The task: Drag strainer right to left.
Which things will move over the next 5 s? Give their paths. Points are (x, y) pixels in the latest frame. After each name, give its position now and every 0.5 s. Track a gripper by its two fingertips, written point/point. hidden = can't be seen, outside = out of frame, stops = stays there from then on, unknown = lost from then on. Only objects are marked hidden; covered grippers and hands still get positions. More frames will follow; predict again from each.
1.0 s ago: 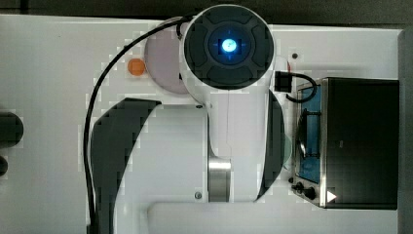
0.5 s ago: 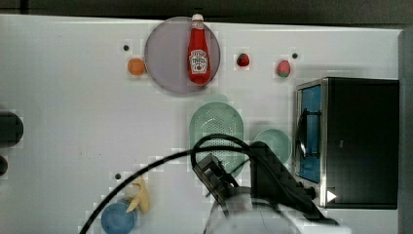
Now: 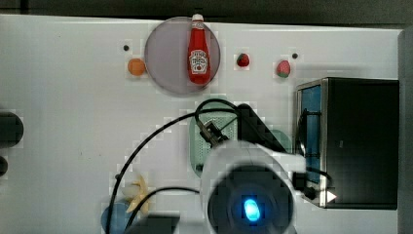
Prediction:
green oval strainer: (217, 139) (217, 139) (217, 139) (216, 138) (209, 135) (200, 135) (173, 136) (153, 136) (136, 131) (112, 132) (94, 133)
gripper: (242, 172)/(216, 138) (231, 169)/(219, 139) (220, 153)/(213, 125) (210, 168)/(206, 142) (198, 160)/(194, 134) (183, 158)/(182, 133) (153, 157)/(153, 132) (140, 156)/(140, 131) (121, 150)/(122, 125) (98, 156)/(97, 131) (77, 156)/(76, 129)

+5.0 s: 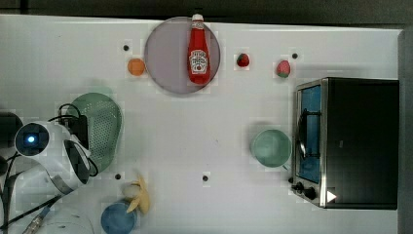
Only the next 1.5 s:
gripper: (77, 156)/(76, 130) (72, 151)/(71, 124) (99, 156)/(91, 129) (167, 112)/(145, 74)

